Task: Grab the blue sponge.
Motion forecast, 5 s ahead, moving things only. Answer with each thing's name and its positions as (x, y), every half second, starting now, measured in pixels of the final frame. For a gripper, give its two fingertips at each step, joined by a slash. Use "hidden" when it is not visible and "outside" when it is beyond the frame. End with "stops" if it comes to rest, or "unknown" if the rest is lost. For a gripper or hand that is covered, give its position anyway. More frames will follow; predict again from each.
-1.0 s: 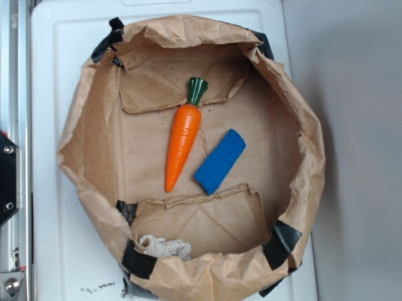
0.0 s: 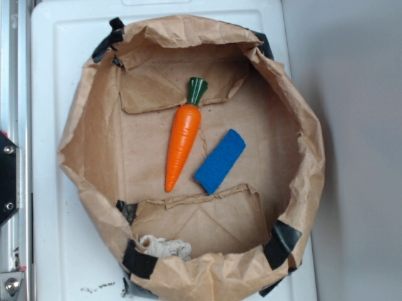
robot's right gripper: outside outside outside (25, 165)/(40, 268) (122, 152)/(144, 238) (176, 162)/(193, 245) (193, 155)/(205, 237) (192, 152)/(205, 233) (182, 109)/(213, 173) (200, 133)/(236, 190) (199, 147)/(230, 202)

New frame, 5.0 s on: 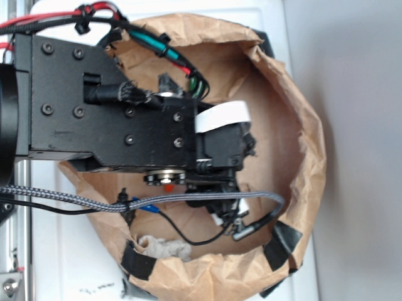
robot's right gripper: (199, 147)/(230, 202) (200, 155)/(218, 212) (215, 146)/(236, 200) (223, 152)/(240, 207) (217, 150)/(228, 186) (223, 164)/(228, 179) (218, 164)/(226, 186) (214, 144)/(232, 195) (217, 138)/(238, 195) (221, 116)/(246, 167) (222, 123)/(246, 163)

